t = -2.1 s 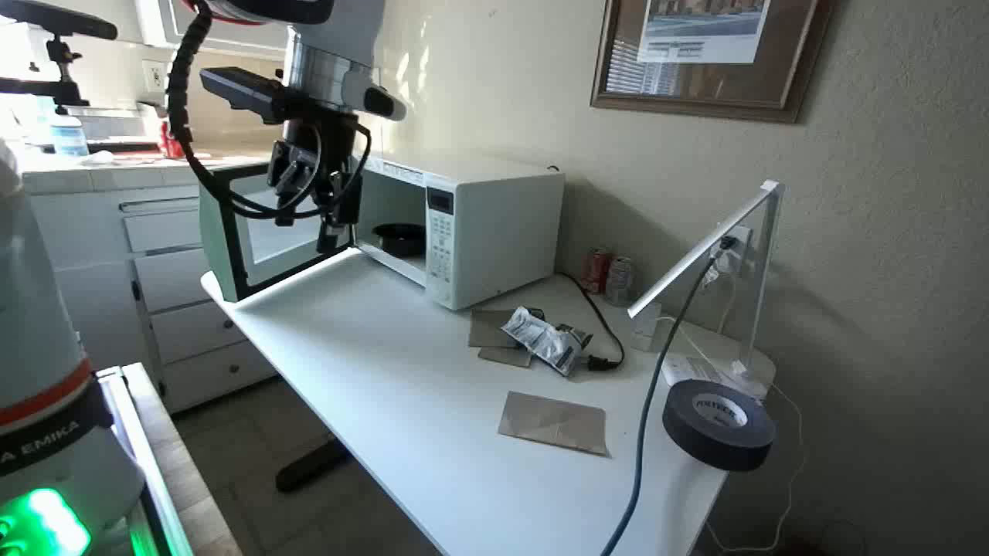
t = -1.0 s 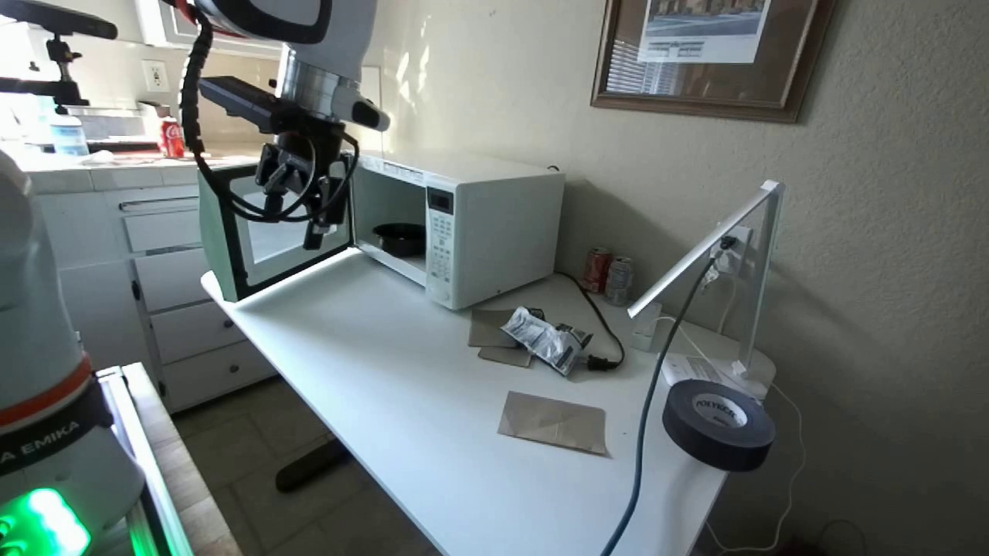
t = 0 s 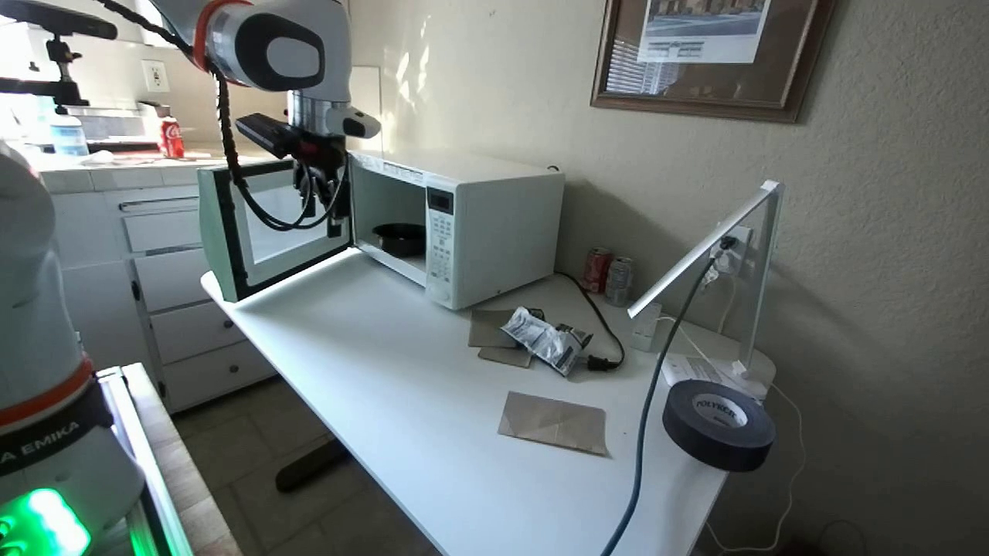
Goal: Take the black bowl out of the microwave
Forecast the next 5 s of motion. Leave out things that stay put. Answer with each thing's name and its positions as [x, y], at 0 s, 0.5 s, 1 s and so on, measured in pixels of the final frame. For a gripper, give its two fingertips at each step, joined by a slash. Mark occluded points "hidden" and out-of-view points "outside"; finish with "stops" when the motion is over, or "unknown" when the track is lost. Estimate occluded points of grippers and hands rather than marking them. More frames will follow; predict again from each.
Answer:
gripper: [335, 236]/[311, 219] [336, 237]/[312, 219] [346, 245]/[322, 227] [361, 252]/[343, 231] [380, 260]/[367, 238] [383, 261]/[371, 239] [388, 254]/[378, 231] [388, 255]/[379, 231] [397, 255]/[391, 236] [397, 252]/[395, 243] [400, 251]/[398, 245]

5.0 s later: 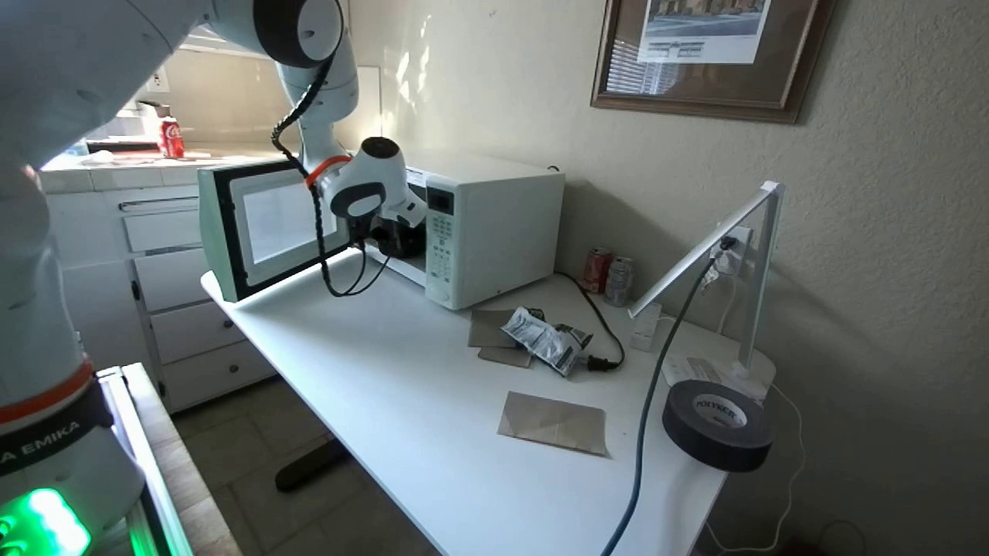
black bowl: [400, 239] [399, 239] [396, 234] [388, 240] [385, 244] [376, 249] [368, 265] [363, 279] [360, 295] [358, 309] [356, 319]
gripper: [400, 251]/[398, 245] [401, 247]/[401, 245] [399, 241]/[399, 239] [390, 248]/[389, 246] [399, 250]/[399, 248] [389, 255]/[388, 253] [386, 272]/[385, 270] [385, 287]/[383, 285] [385, 307]/[384, 304] [382, 319]/[381, 316] [384, 330]/[378, 317]

